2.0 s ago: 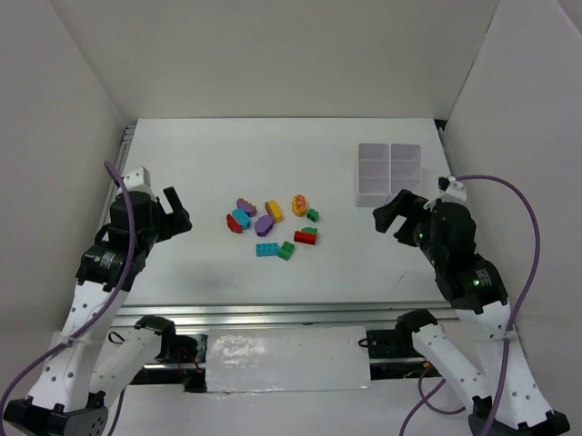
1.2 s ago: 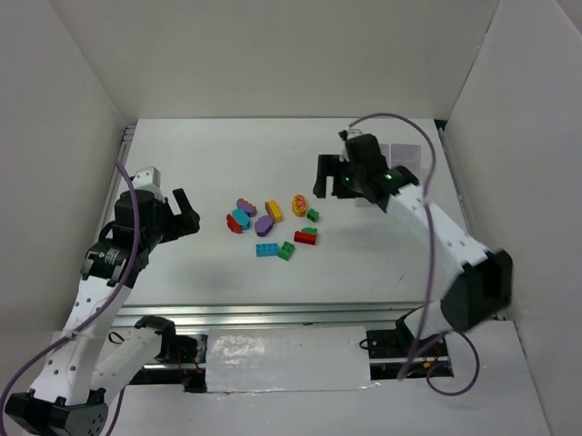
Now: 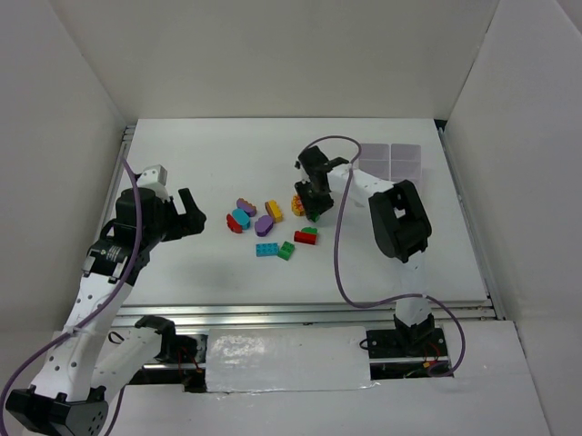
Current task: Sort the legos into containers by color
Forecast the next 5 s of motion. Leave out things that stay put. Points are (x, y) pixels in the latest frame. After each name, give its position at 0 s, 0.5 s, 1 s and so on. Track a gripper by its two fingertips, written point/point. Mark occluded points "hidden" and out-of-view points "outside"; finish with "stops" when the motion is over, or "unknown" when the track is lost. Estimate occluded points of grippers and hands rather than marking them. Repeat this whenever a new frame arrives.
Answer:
small green brick: (314, 216) (320, 204) hidden hidden hidden hidden hidden hidden hidden hidden hidden
robot's left gripper: (173, 221)/(204, 215) (174, 221)/(205, 215) (174, 222)/(205, 217) (176, 222)/(206, 217) (176, 222)/(207, 217) (179, 222)/(209, 218) (179, 222)/(210, 218) (162, 225)/(194, 217) stops
robot's right gripper: (307, 218)/(318, 214) (316, 201)/(323, 200) (367, 139)/(375, 140) (374, 136)/(382, 137) (374, 144)/(382, 146) (372, 148)/(384, 150) (359, 154)/(380, 158) (281, 221)/(308, 220) (279, 239)/(301, 244) (282, 242)/(297, 247) (286, 246)/(297, 249)

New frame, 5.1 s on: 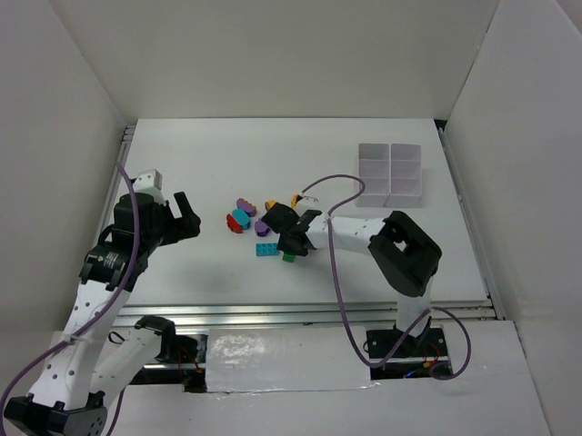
robot's left gripper: (166, 225)/(198, 218) (167, 225)/(199, 218) (167, 224)/(199, 217) (168, 224)/(200, 217) (171, 224)/(202, 218) (175, 224)/(206, 219) stops
robot's right gripper: (286, 246)/(297, 249) (337, 167)/(348, 172) (391, 133)/(399, 142) (387, 137)/(393, 146) (381, 143)/(387, 152) (381, 150)/(385, 160) (382, 152)/(385, 162) (384, 134)/(387, 144) (382, 144)/(386, 154) stops

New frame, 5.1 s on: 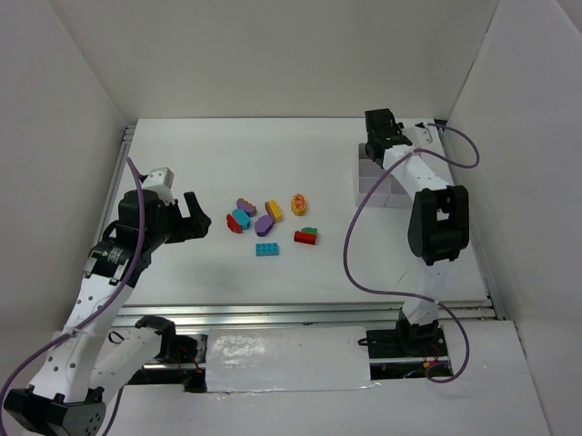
red rectangular brick: (305, 238) (305, 238) (305, 238) (305, 238) (305, 238) (303, 237) (297, 236) (285, 236) (271, 234) (264, 230) (264, 233)
robot's left gripper: (178, 223)/(209, 219) (178, 223)/(209, 219) (174, 222)/(206, 218) (175, 222)/(206, 218) (177, 223)/(208, 219) (178, 223)/(209, 219) (178, 223)/(209, 219) (210, 227)/(234, 223) (249, 228)/(265, 225) (247, 226)/(266, 223) (258, 224)/(265, 222)
robot's right gripper: (382, 141)/(386, 153) (375, 138)/(384, 159) (315, 161)/(343, 172) (291, 236)/(317, 229) (293, 230)/(314, 213) (296, 242)/(314, 225) (300, 244)/(311, 236) (280, 243)/(292, 237) (258, 245)/(272, 240) (262, 234)/(275, 231) (258, 236)/(272, 232)

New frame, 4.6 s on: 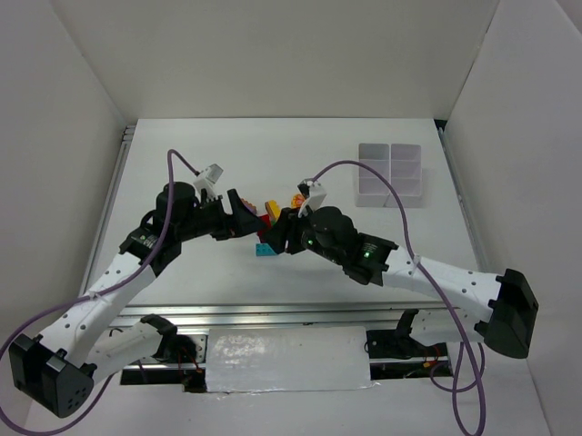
green rounded brick: hidden hidden (274, 239) (278, 249) (278, 251) (285, 247) hidden hidden hidden hidden hidden
red rectangular brick: (265, 229) (264, 234) (264, 240) (268, 250) (268, 252) (269, 247) (244, 231) (221, 230) (220, 234) (223, 235) (226, 237)
robot's left gripper: (247, 226)/(266, 223) (258, 224)/(265, 223) (264, 231)/(270, 233) (269, 239)/(269, 246) (268, 240)/(268, 248) (267, 239)/(267, 246) (237, 206)/(246, 210) (209, 227)/(221, 228) (212, 228)/(224, 230) (215, 229)/(226, 232) (218, 231)/(229, 233)
robot's right gripper: (261, 235)/(275, 231) (258, 236)/(272, 232) (274, 243)/(288, 226) (272, 259)/(278, 244) (273, 262)/(274, 254) (290, 255)/(290, 246) (316, 183)/(326, 185) (379, 139)/(384, 150) (374, 145)/(376, 155) stops

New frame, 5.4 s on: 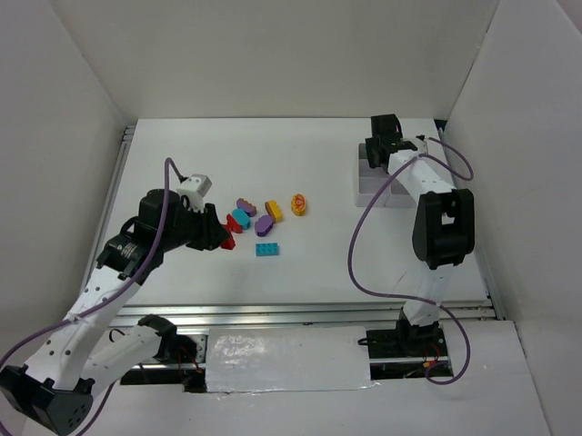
red rectangular brick: (226, 237) (226, 237) (240, 232) (263, 232) (264, 236) (260, 232) hidden hidden (369, 164) stops
robot's left gripper: (218, 231)/(229, 233) (218, 231)/(229, 234) (233, 224)/(242, 228) (258, 225)/(260, 230) (260, 230)/(262, 235) (220, 193)/(245, 192) (166, 218)/(199, 210) (171, 222)/(204, 217) (177, 222)/(210, 219) (182, 221)/(214, 219) (183, 221)/(215, 220)
robot's right gripper: (372, 146)/(374, 157) (371, 142)/(374, 159) (300, 187)/(314, 194) (279, 260)/(272, 239) (264, 248)/(261, 240) (264, 230)/(266, 227) (359, 183)/(363, 193) (372, 167)/(374, 177) (370, 158)/(372, 168) (369, 157)/(371, 167) (370, 157)/(373, 174)

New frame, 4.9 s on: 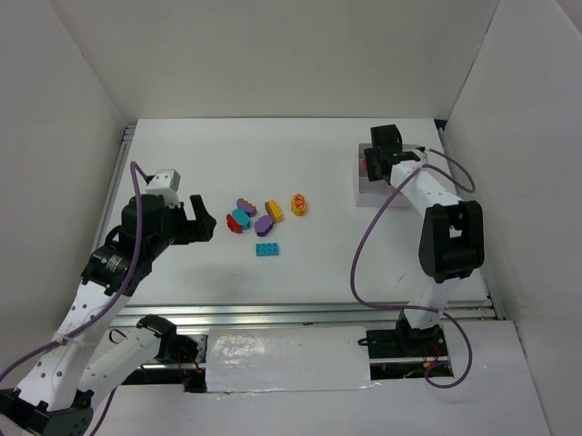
red rounded brick: (234, 223) (234, 223) (234, 223) (234, 223) (234, 223) (232, 226) hidden (287, 236) (287, 236) (296, 230) (301, 226)
teal rounded brick: (241, 219) (241, 219) (241, 219) (241, 219) (241, 219) (240, 222) hidden (299, 240) (299, 240) (305, 237) (309, 234)
robot's left gripper: (182, 221)/(214, 220) (183, 221)/(215, 220) (194, 230)/(224, 220) (216, 222)/(241, 210) (224, 226)/(248, 215) (227, 229)/(246, 220) (249, 217)/(271, 218) (286, 235)/(303, 252) (284, 234)/(301, 252) (278, 234)/(300, 257) (273, 237)/(287, 265)
robot's right gripper: (370, 157)/(372, 171) (368, 155)/(372, 176) (320, 163)/(342, 181) (311, 212)/(337, 221) (313, 215)/(339, 222) (314, 219)/(340, 226) (304, 217)/(326, 224) (299, 213)/(316, 219) (292, 238)/(300, 240) (289, 241)/(296, 240) (314, 252)/(315, 244)

